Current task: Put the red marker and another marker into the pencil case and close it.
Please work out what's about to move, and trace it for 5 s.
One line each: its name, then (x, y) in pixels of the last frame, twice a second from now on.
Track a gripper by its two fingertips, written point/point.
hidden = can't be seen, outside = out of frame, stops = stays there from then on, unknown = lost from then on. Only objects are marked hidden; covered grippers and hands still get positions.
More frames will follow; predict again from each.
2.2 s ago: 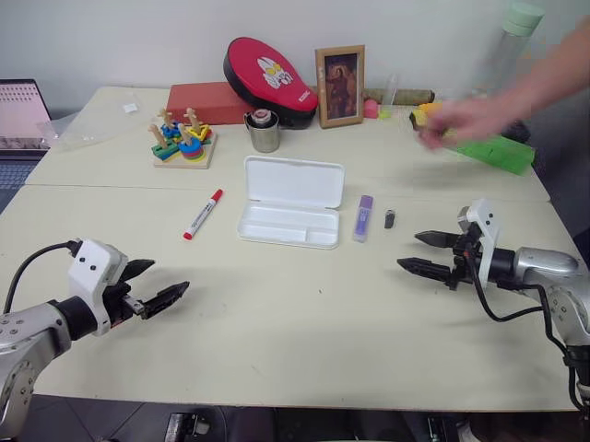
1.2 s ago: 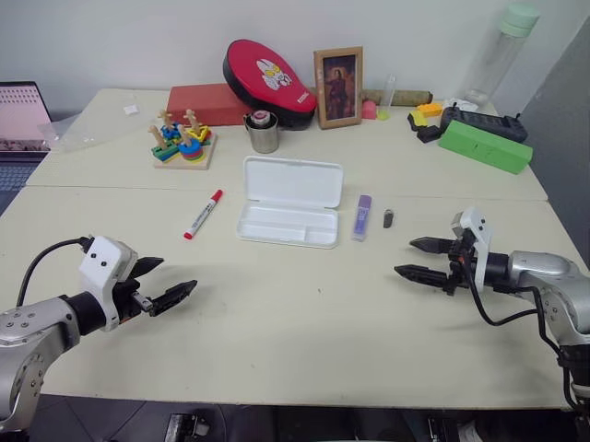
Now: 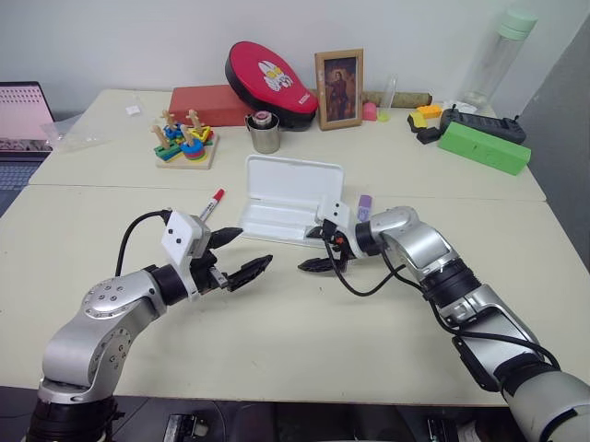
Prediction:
white pencil case: (290, 203) (292, 203) (283, 223) (279, 233) (277, 239) (276, 244) stops
red marker: (204, 214) (204, 214) (204, 214) (204, 214) (204, 214) (204, 214) (205, 212) (212, 190) (276, 214) (278, 257) (276, 256)
left gripper: (243, 229)/(273, 256) (241, 227)/(272, 252) (221, 240)/(252, 263) (202, 236)/(235, 255) (185, 227)/(219, 242) (176, 221)/(207, 230) (198, 222)/(209, 226) (202, 202)/(210, 206) (255, 215)/(261, 227) (260, 249)/(261, 264) (281, 217)/(293, 247)
right gripper: (306, 236)/(298, 267) (308, 241)/(303, 252) (308, 263)/(305, 269) (304, 238)/(296, 255) (299, 202)/(285, 231) (296, 170)/(276, 209) (301, 157)/(279, 197) (314, 156)/(294, 193) (344, 166)/(328, 204) (353, 178)/(335, 216) (358, 196)/(336, 225)

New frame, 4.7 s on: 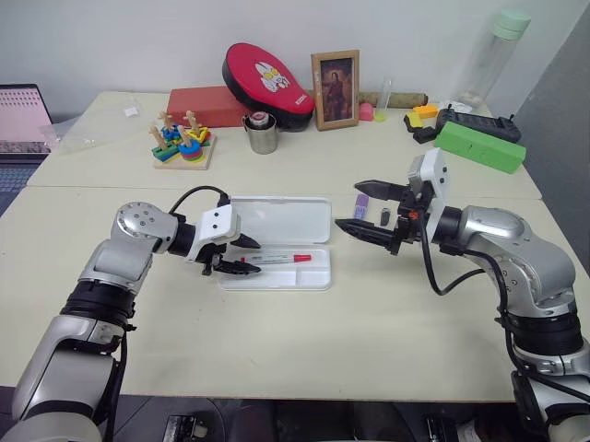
purple highlighter: (362, 217) (362, 217) (362, 217) (356, 212) (315, 123) (244, 259) (250, 276) stops
left gripper: (261, 247)/(261, 270) (294, 198)/(314, 232) (293, 192)/(320, 222) (300, 177)/(328, 208) (249, 185)/(280, 214) (184, 275)/(219, 298) (180, 275)/(219, 296) (193, 255)/(232, 278) (261, 210)/(293, 237) (315, 182)/(344, 213) (319, 182)/(348, 213)
right gripper: (354, 185)/(335, 222) (360, 203)/(336, 227) (366, 216)/(345, 227) (366, 220)/(355, 224) (336, 142)/(320, 151) (263, 252)/(258, 271) (268, 266)/(264, 285) (287, 252)/(281, 271) (365, 197)/(340, 210) (400, 204)/(378, 213) (392, 212)/(381, 216)

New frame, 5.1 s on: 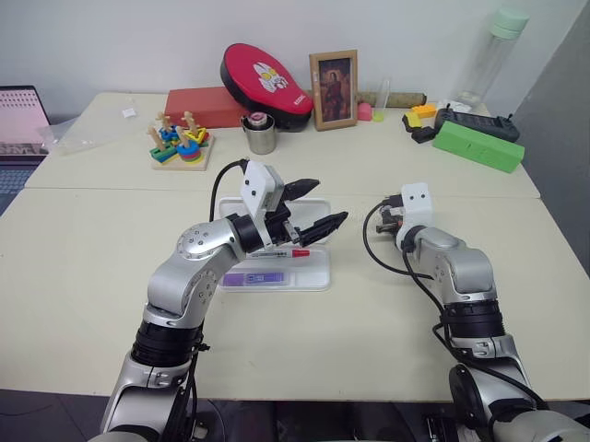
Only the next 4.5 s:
white pencil case: (276, 244) (276, 244) (276, 244) (276, 244) (276, 244) (274, 249) (271, 262) (270, 268) stops
small black USB drive: (385, 215) (346, 194) (310, 274) (308, 275) (308, 277) (308, 277) (308, 277) (308, 277) hidden hidden
left gripper: (320, 181)/(348, 213) (269, 213)/(294, 247) (249, 235)/(271, 274) (232, 218)/(260, 253) (212, 199)/(247, 228) (190, 190)/(229, 215) (184, 202)/(223, 226) (182, 217)/(219, 240) (159, 213)/(198, 229) (145, 213)/(185, 226)
right gripper: (391, 214)/(382, 216) (351, 193)/(346, 200) (311, 270)/(308, 277) (304, 233)/(298, 242) (296, 186)/(287, 199) (294, 185)/(287, 193) (289, 223)/(284, 229) (303, 241)/(298, 249) (340, 211)/(331, 226) (368, 200)/(354, 218)

